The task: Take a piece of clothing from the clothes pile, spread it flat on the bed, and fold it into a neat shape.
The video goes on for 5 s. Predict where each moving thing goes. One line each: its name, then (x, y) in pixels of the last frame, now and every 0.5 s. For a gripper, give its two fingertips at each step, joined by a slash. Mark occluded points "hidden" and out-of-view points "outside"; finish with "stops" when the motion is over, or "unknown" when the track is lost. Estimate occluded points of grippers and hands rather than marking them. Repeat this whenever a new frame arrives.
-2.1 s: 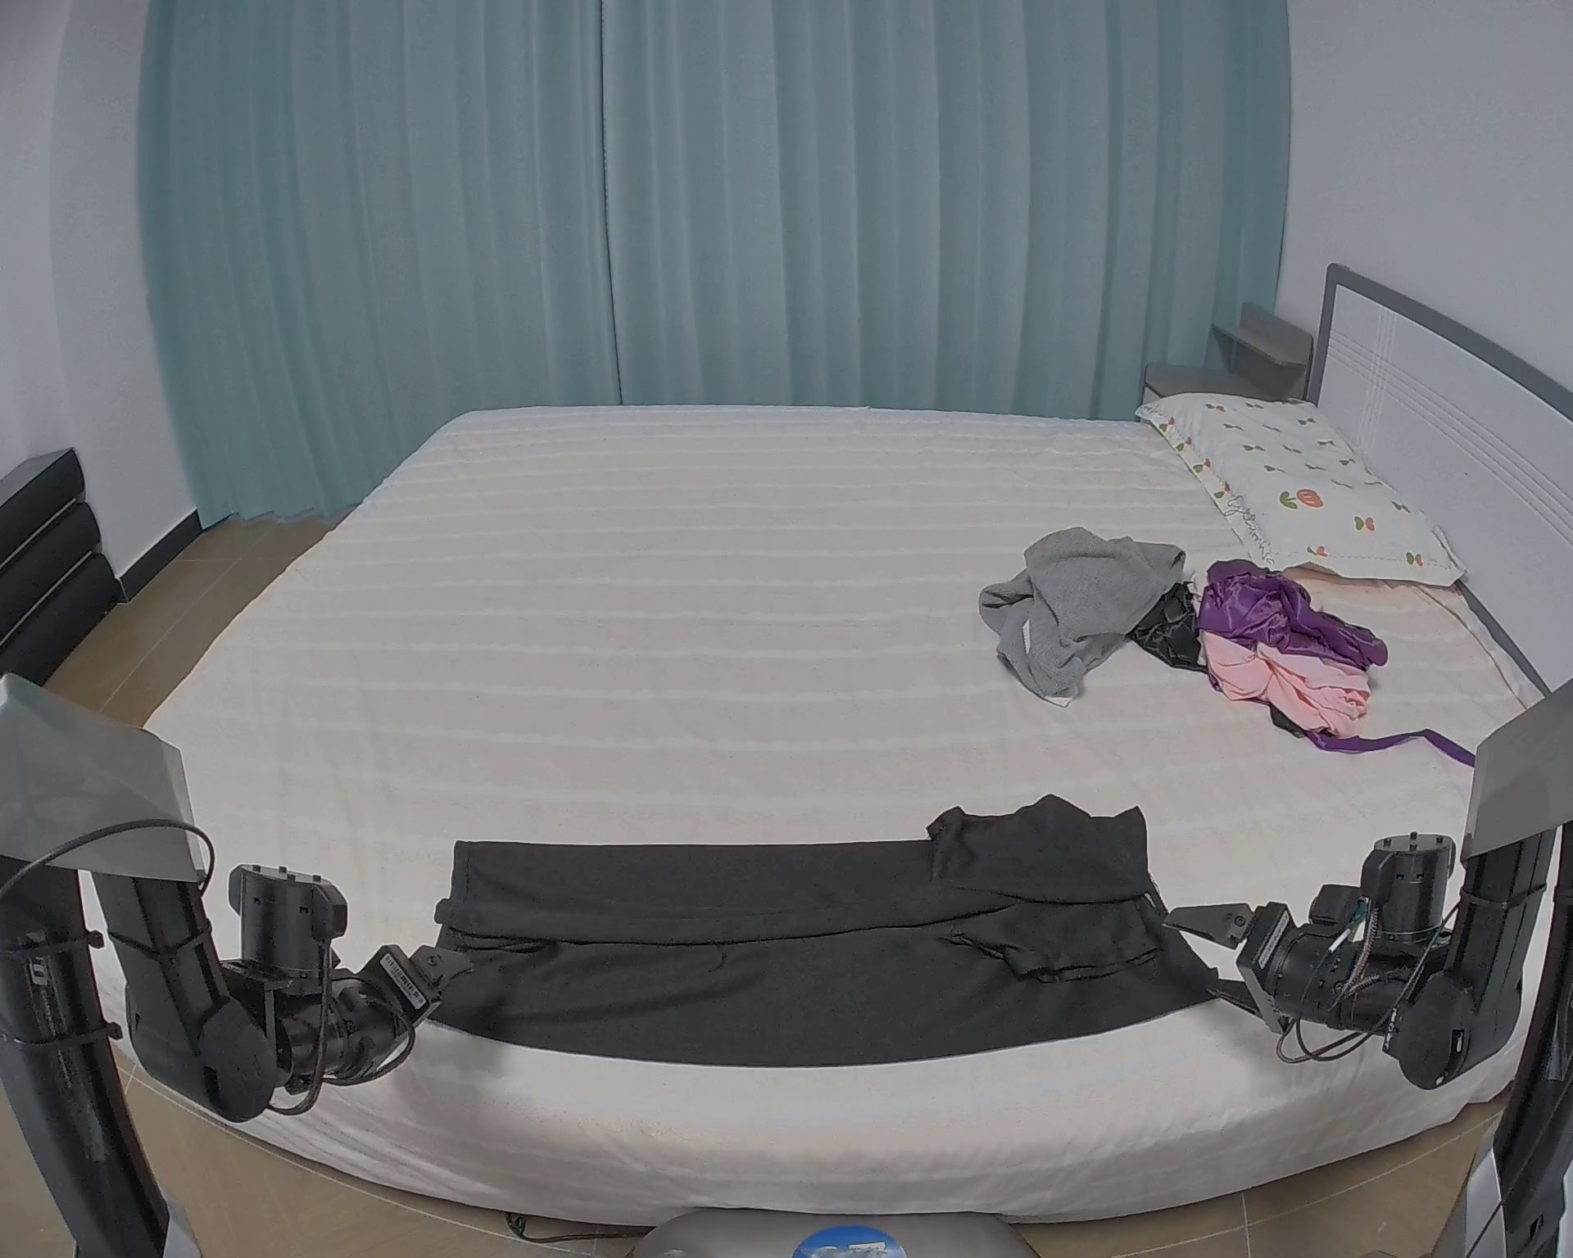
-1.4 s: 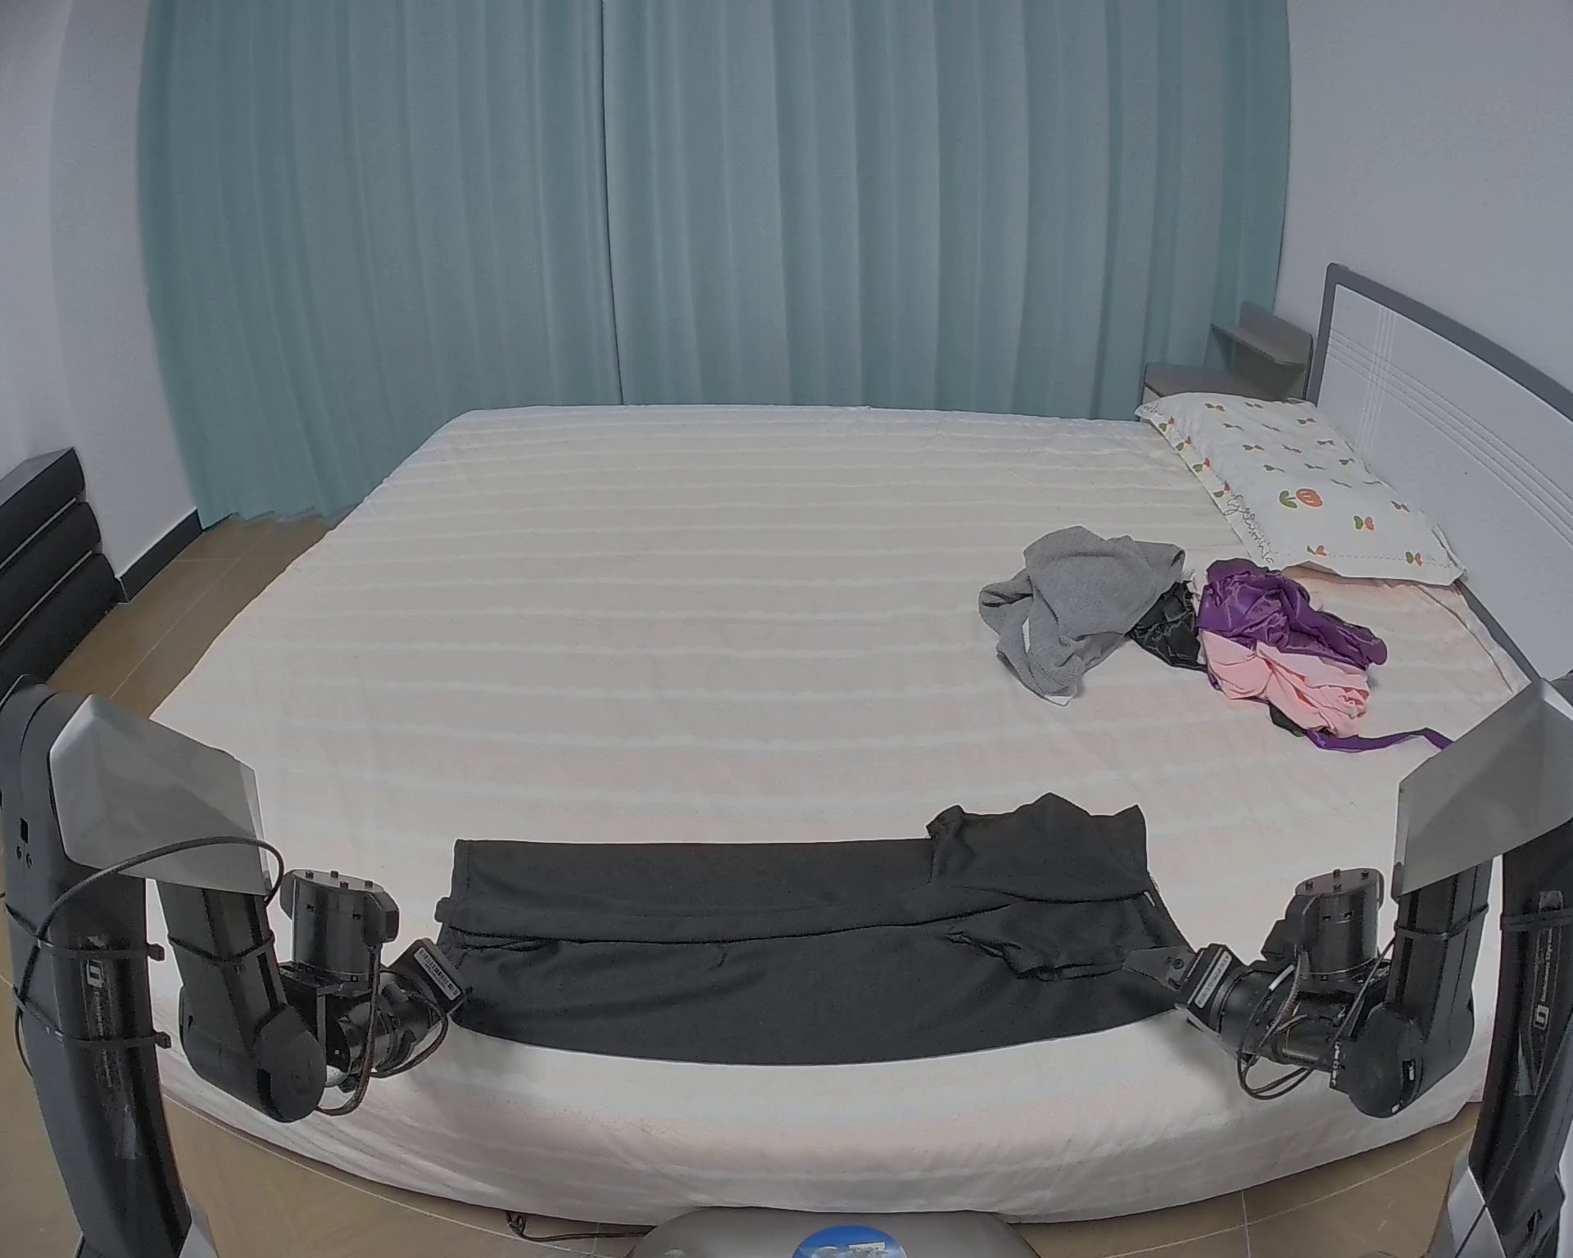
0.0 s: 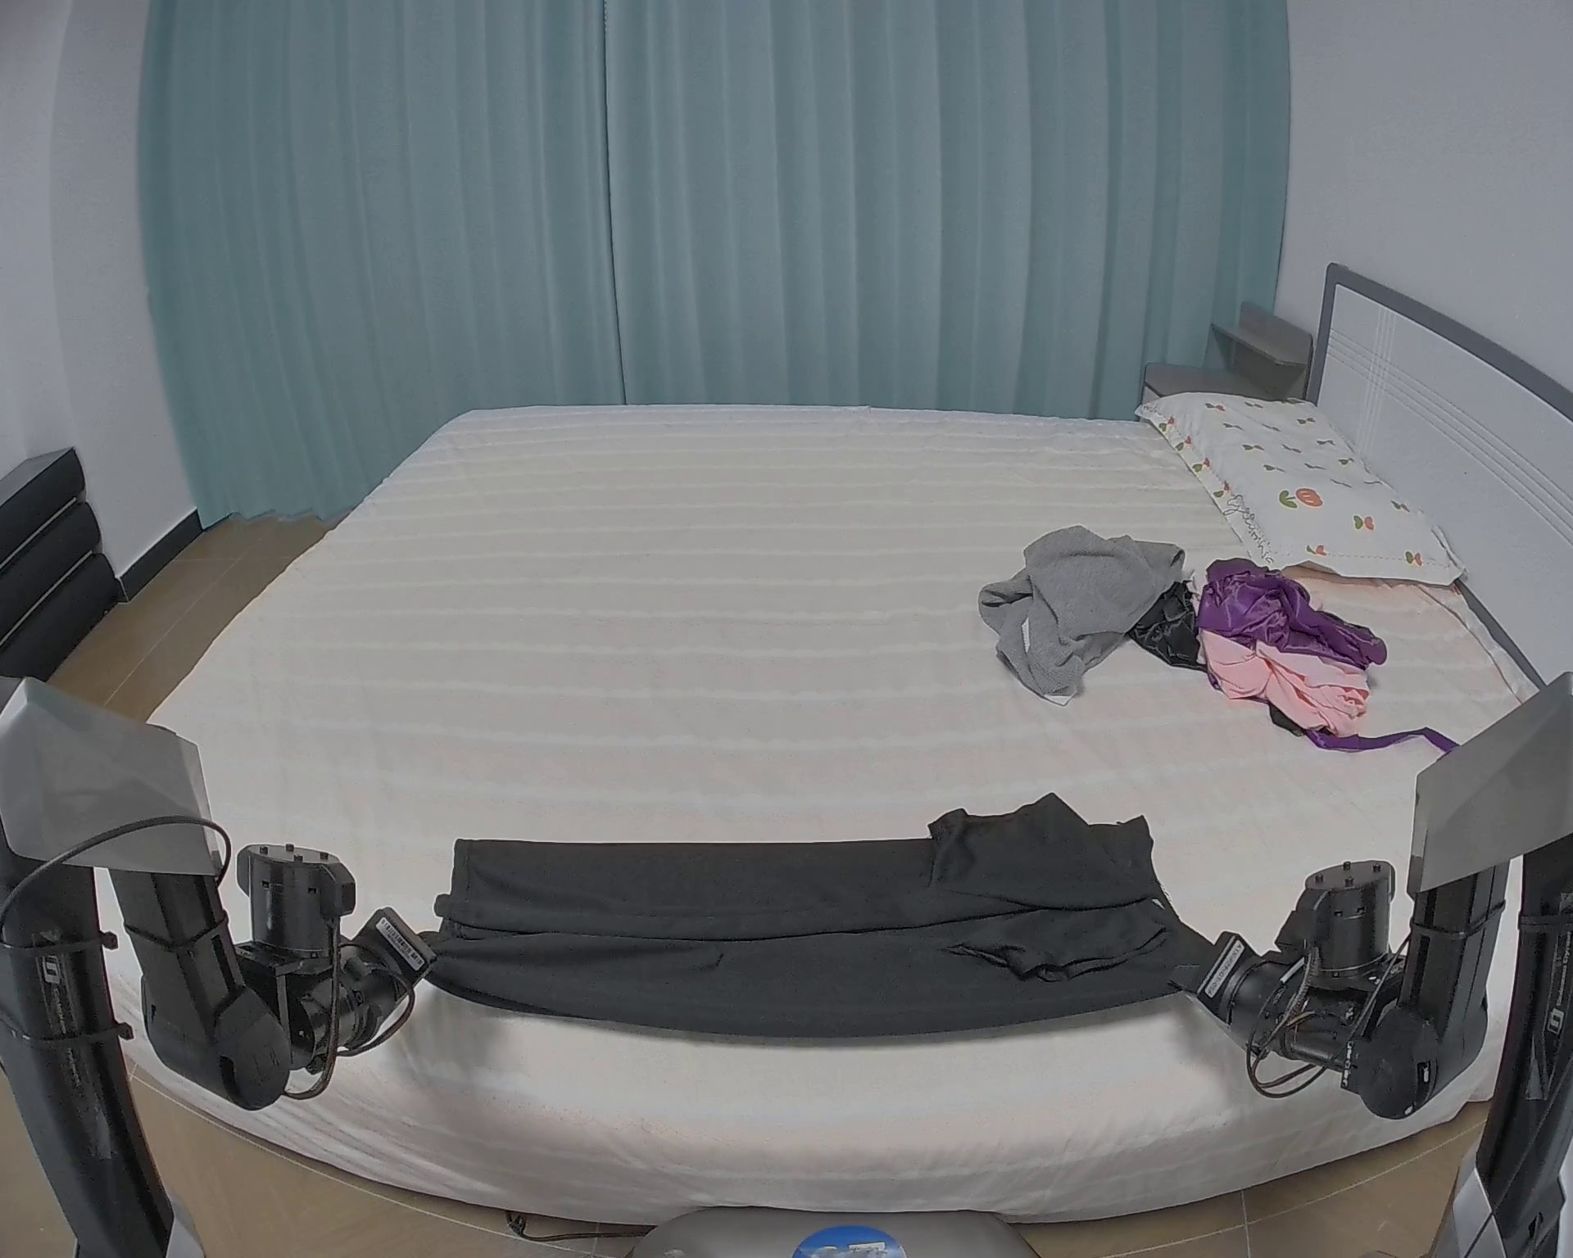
black garment: (826, 929) (831, 949) (828, 962) (828, 963) (828, 963) (826, 947) (823, 921) stops
robot's left gripper: (412, 960)/(415, 956) (405, 990)/(409, 986) (393, 1033)/(434, 994) (375, 1007)/(435, 933) (380, 993)/(433, 913) (384, 1001)/(438, 923) stops
robot's right gripper: (1177, 976)/(1181, 979) (1180, 1022)/(1184, 1024) (1149, 1024)/(1205, 1057) (1170, 939)/(1228, 991) (1087, 965)/(1137, 1032) (1085, 951)/(1138, 1020) (1074, 926)/(1129, 996) (1047, 914)/(1108, 980) (1032, 906)/(1101, 966) (1067, 935)/(1072, 939) (1083, 940)/(1087, 944)

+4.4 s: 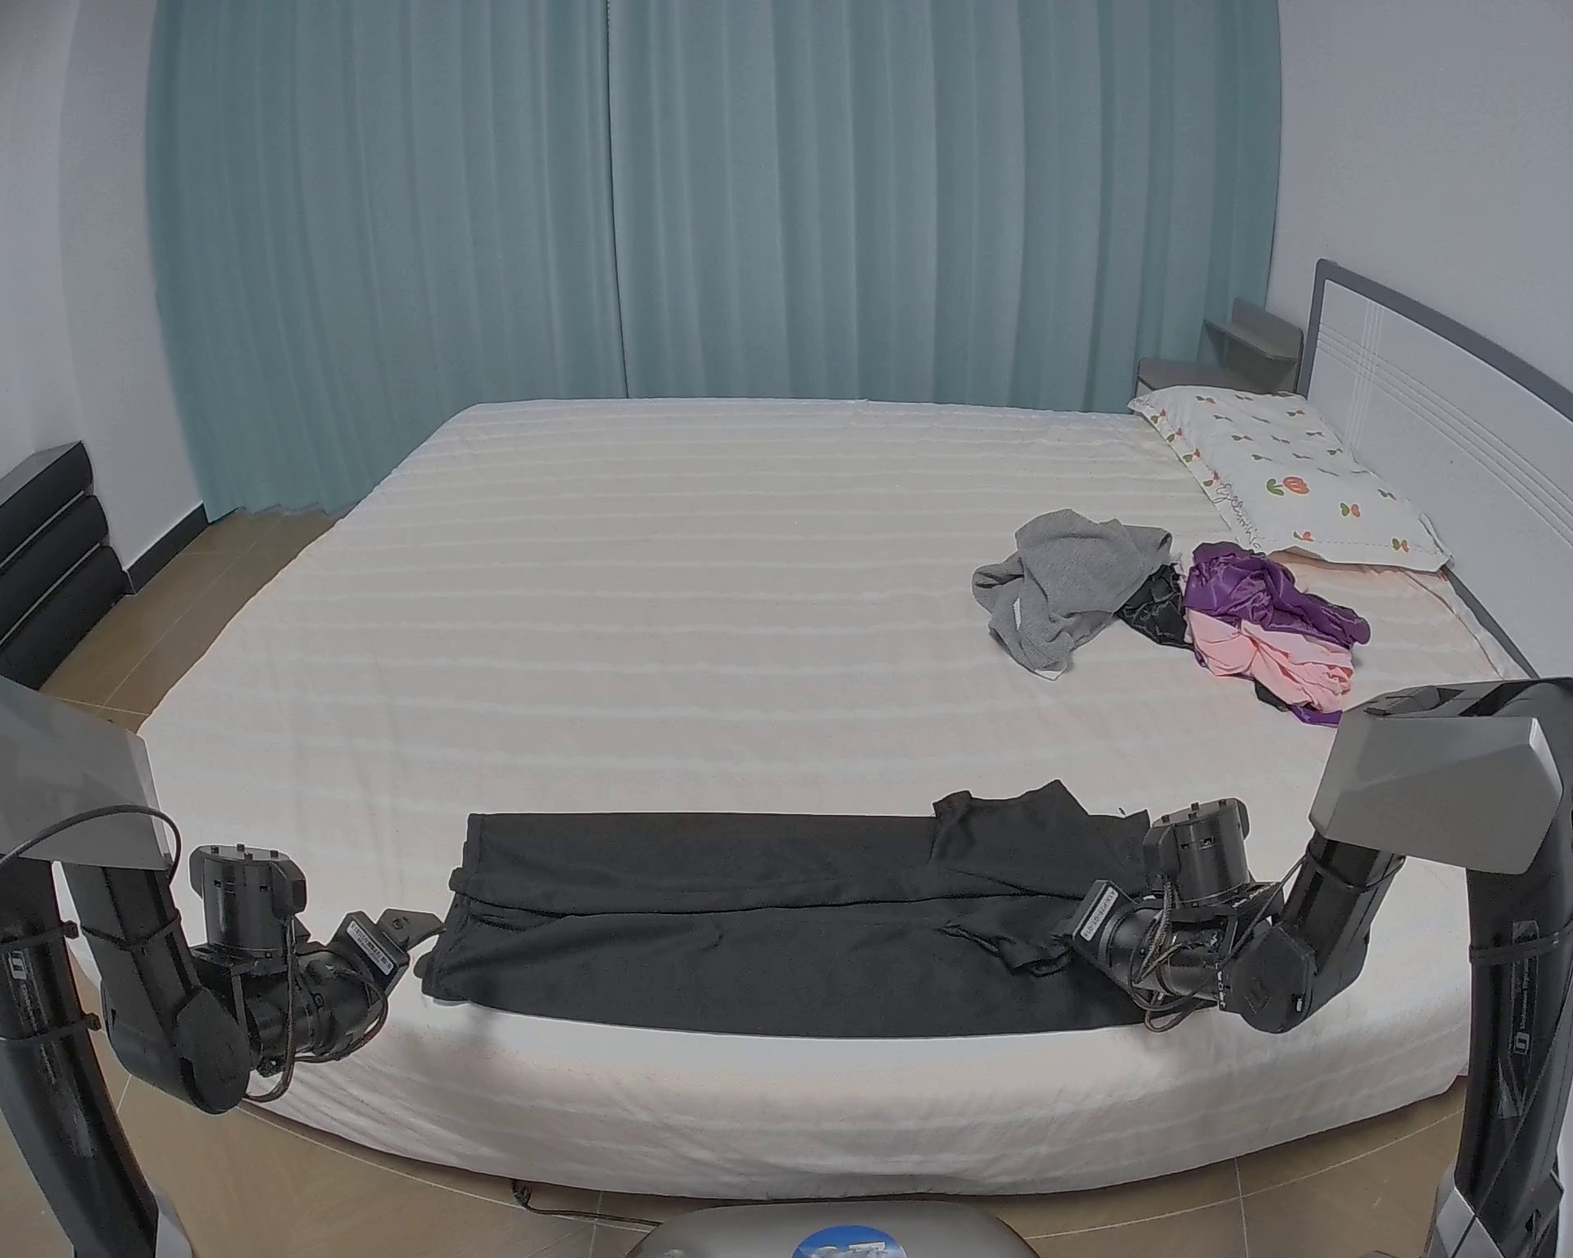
black garment: (823, 919) (823, 919) (823, 919) (825, 936) (826, 957) (828, 978) stops
robot's left gripper: (382, 1005)/(437, 927) (381, 1004)/(435, 926) (381, 1005)/(435, 927) (381, 1005)/(435, 927) (382, 992)/(431, 909) (393, 980)/(445, 899) (414, 969)/(478, 903) (426, 945)/(429, 941) (425, 946)/(428, 943) stops
robot's right gripper: (1060, 931)/(1077, 945) (1080, 940)/(1084, 944) (1088, 960)/(1097, 968) (1077, 903)/(1146, 968) (1083, 848)/(1139, 923) (1090, 845)/(1143, 922) (1090, 854)/(1144, 930) (1099, 871)/(1161, 937) (1109, 902)/(1173, 951) (1154, 942)/(1158, 946) (1157, 952)/(1166, 959)

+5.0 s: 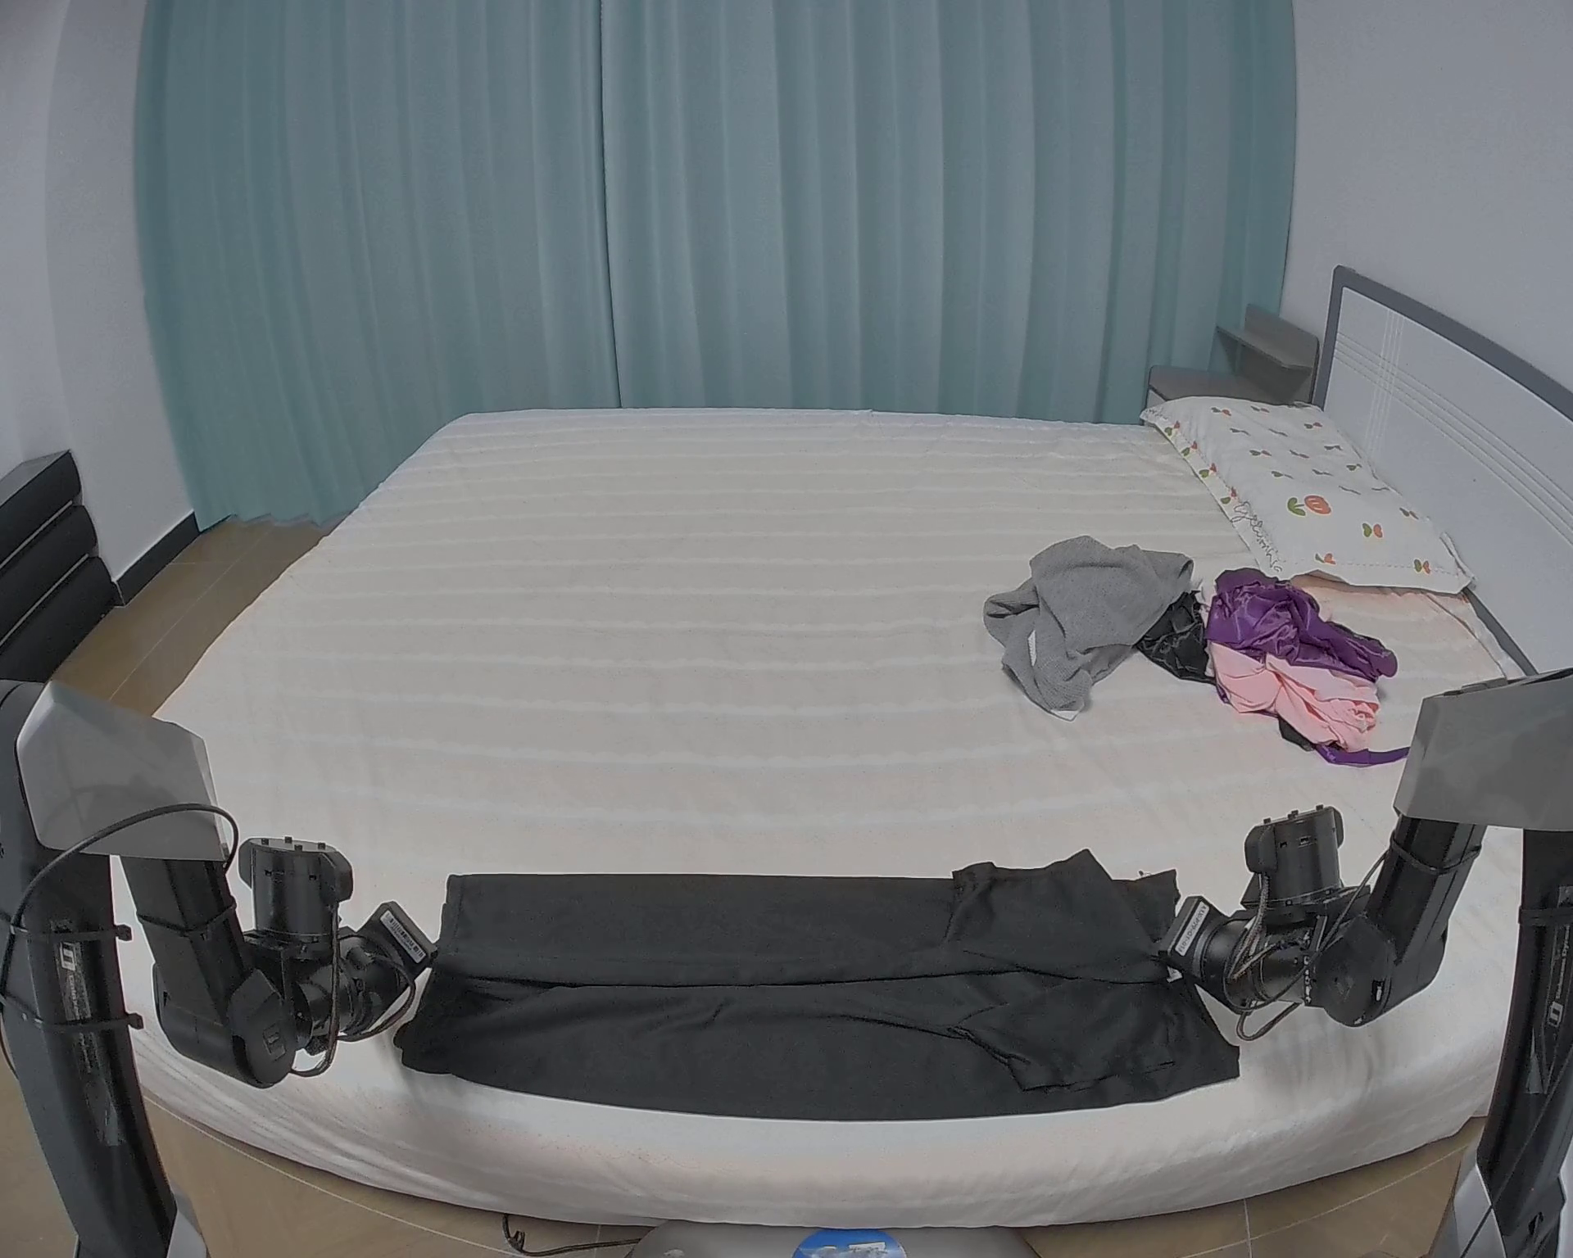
black garment: (831, 990) (831, 988) (831, 988) (831, 987) (831, 986) (831, 985) (831, 985) (830, 979) (828, 952) stops
robot's left gripper: (418, 955)/(422, 950) (384, 947)/(443, 875) (415, 893)/(482, 833) (454, 875)/(463, 868) (449, 866)/(452, 863) (444, 868)/(448, 865) (419, 898)/(477, 842) (400, 914)/(464, 849) (423, 919)/(489, 856) (430, 915)/(514, 883) (445, 932)/(530, 909)
robot's right gripper: (1157, 952)/(1166, 959) (1133, 875)/(1194, 938) (1143, 824)/(1196, 889) (1119, 814)/(1174, 874) (1127, 847)/(1164, 878) (1162, 854)/(1165, 857) (1140, 832)/(1197, 890) (1175, 843)/(1219, 921) (1165, 860)/(1206, 939) (1162, 858)/(1202, 936) (1154, 872)/(1195, 948)

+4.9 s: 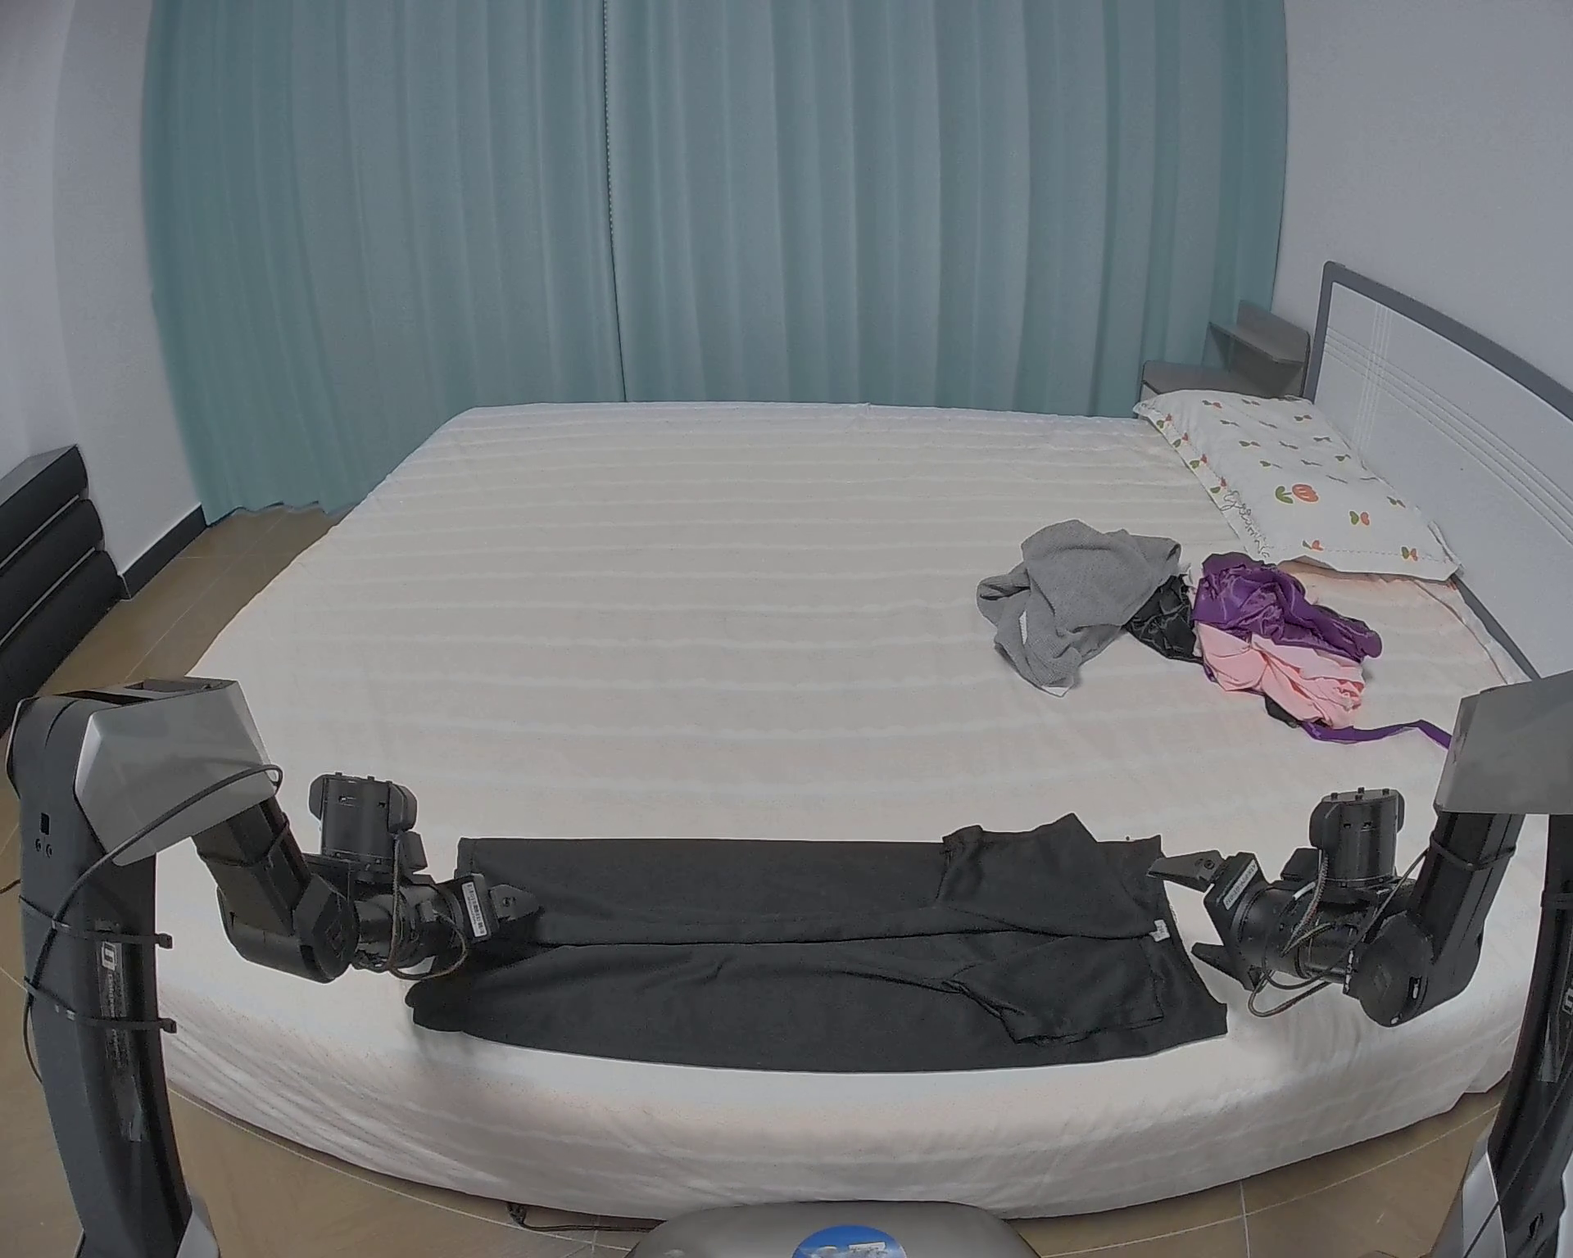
black garment: (828, 948) (829, 939) (830, 930) (831, 921) (825, 909) (769, 911) (713, 916) (646, 923) (602, 929) (582, 933) (582, 932)
robot's left gripper: (444, 929)/(530, 906) (476, 917)/(483, 915) (467, 906)/(474, 903) (471, 892)/(478, 890) (483, 868)/(490, 865) (504, 834)/(511, 830) (569, 808)/(577, 804) (644, 803)/(652, 799) (683, 830)/(693, 827) (659, 869)/(768, 829) (563, 917)/(651, 847)
robot's right gripper: (1155, 871)/(1196, 948) (1153, 873)/(1195, 949) (1163, 866)/(1202, 944) (1180, 856)/(1216, 936) (1179, 854)/(1214, 935) (1177, 855)/(1212, 936) (1177, 855)/(1212, 936) (1177, 855)/(1212, 936) (1175, 856)/(1211, 937) (1175, 857)/(1211, 938) (1113, 871)/(1164, 945)

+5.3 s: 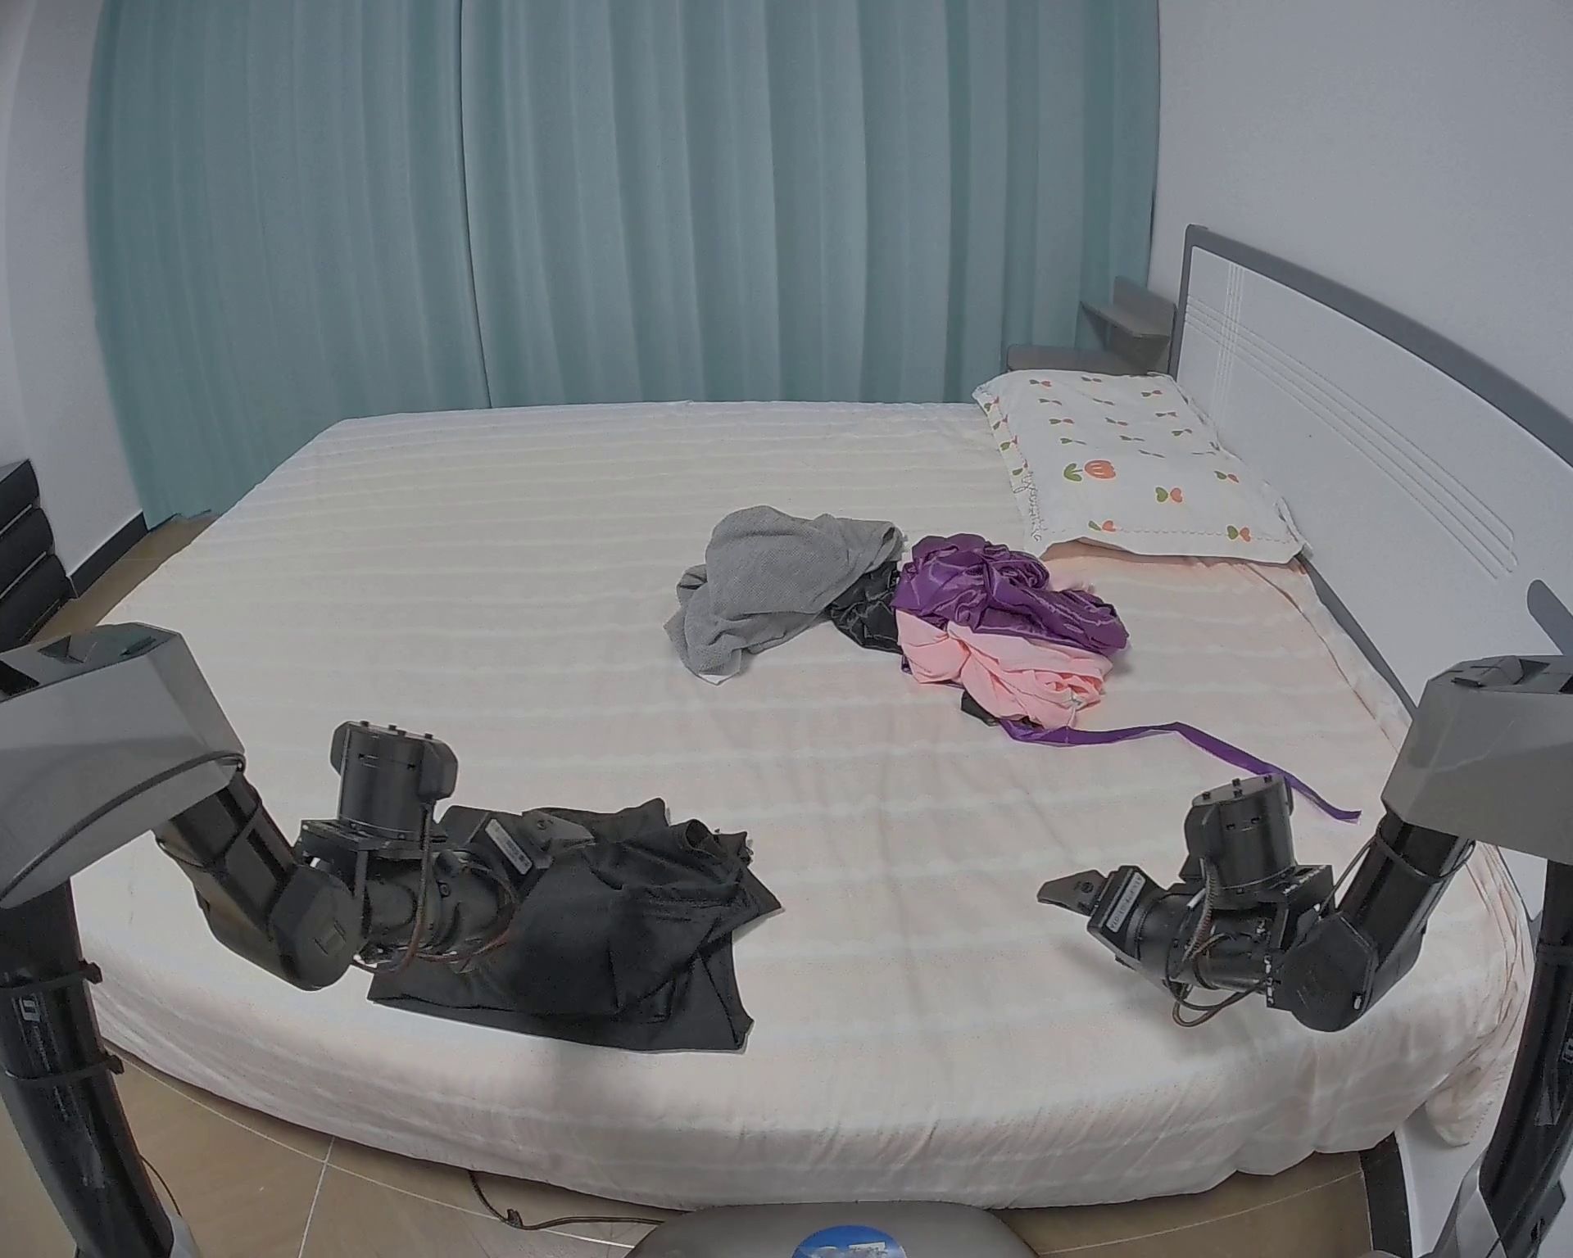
black garment: (582, 931) (647, 933) (731, 934) (806, 937) (826, 945) (834, 948) (836, 948) (838, 949) (841, 953) (841, 958) (845, 983)
robot's left gripper: (521, 929)/(588, 843) (488, 939)/(546, 850) (484, 937)/(540, 848) (486, 941)/(543, 854) stops
robot's right gripper: (1047, 895)/(1122, 955) (942, 909)/(1040, 948) (893, 920)/(1000, 950) (890, 903)/(1000, 919) (927, 929)/(1035, 934) (1031, 963)/(1141, 960) (985, 936)/(1088, 945) (1037, 981)/(1043, 981) (1037, 989)/(1071, 992) (950, 854)/(1042, 887) (920, 859)/(1007, 882)

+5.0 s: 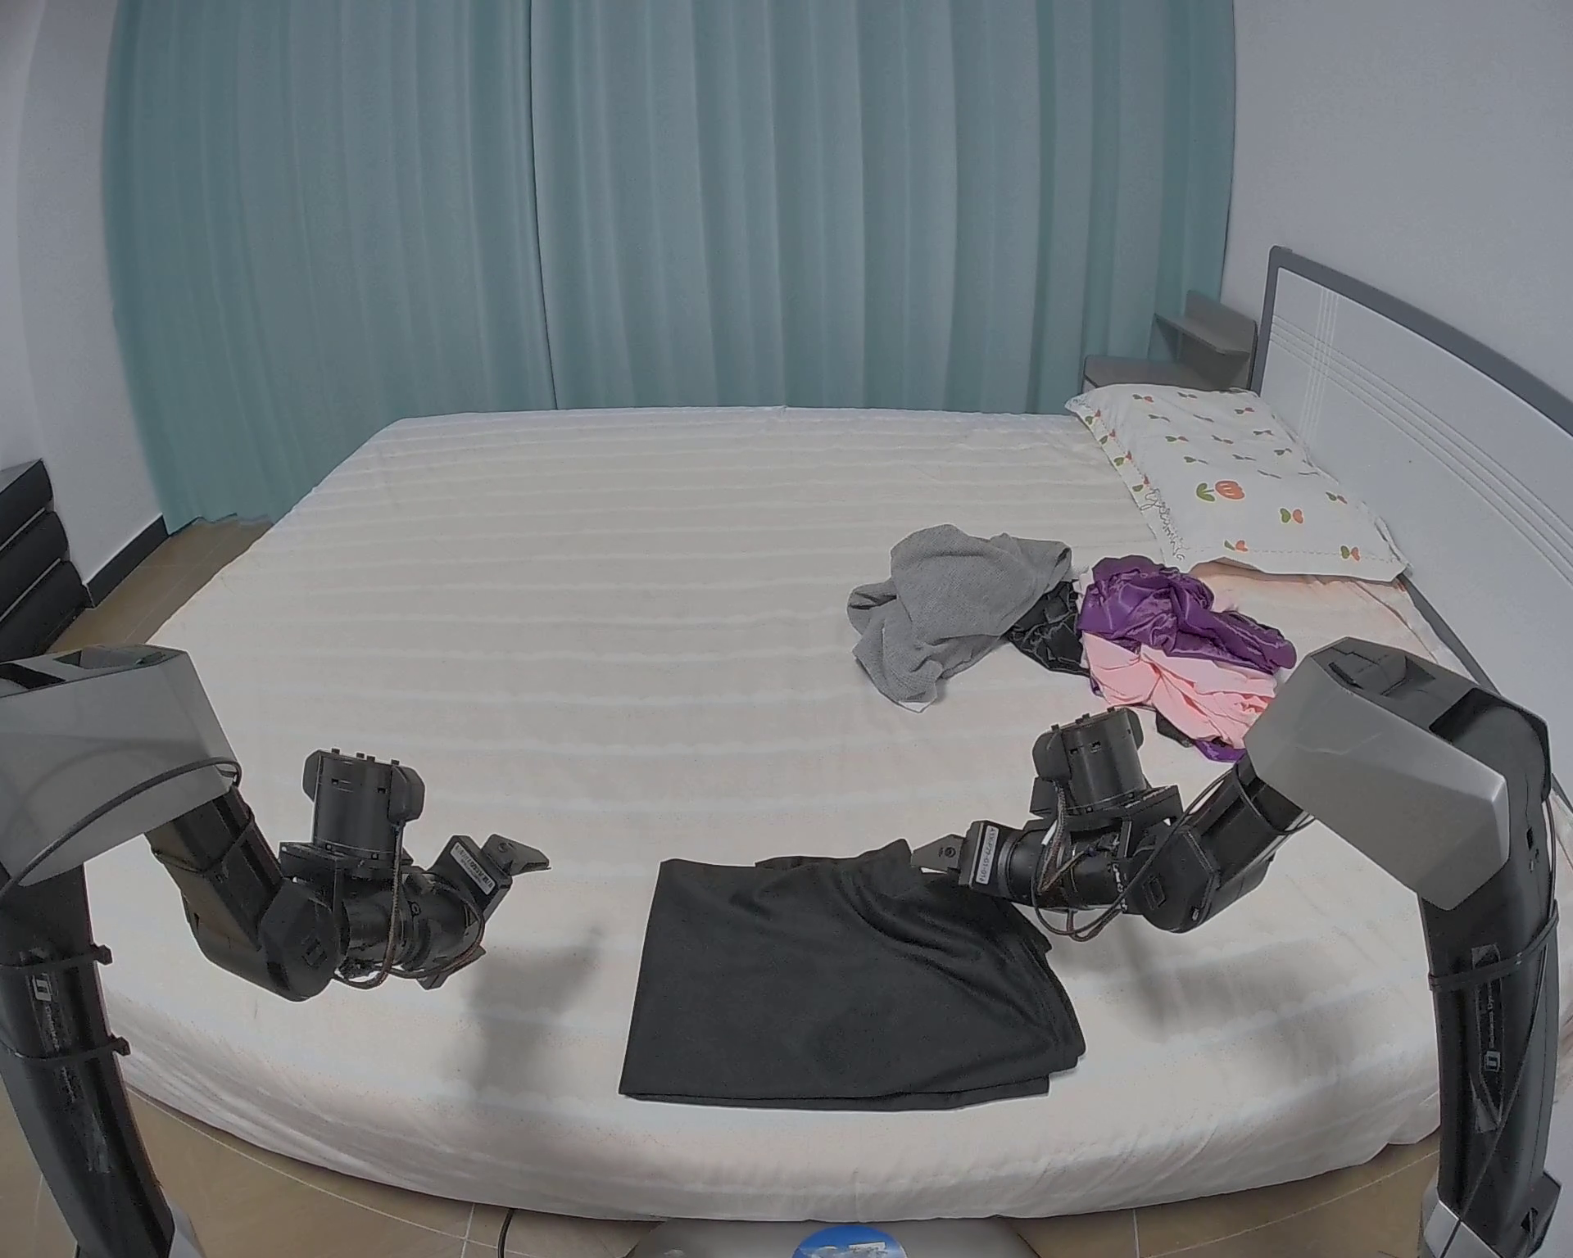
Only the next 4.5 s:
robot's left gripper: (481, 949)/(543, 865) (486, 947)/(549, 864) (549, 912)/(625, 843) (630, 884)/(714, 824) (650, 877)/(712, 839) (653, 853)/(658, 849) (637, 867)/(664, 847) (594, 893)/(669, 822) (543, 915)/(599, 822) (516, 896)/(568, 799)
robot's right gripper: (920, 859)/(1007, 882) (994, 864)/(999, 866) (1040, 847)/(1045, 849) (1040, 854)/(1045, 856) (1039, 858)/(1043, 860) (1038, 857)/(1042, 859) (1020, 846)/(1047, 857) (1008, 908)/(1091, 941) (1012, 987)/(1095, 1011) (1058, 1029)/(1063, 1030)

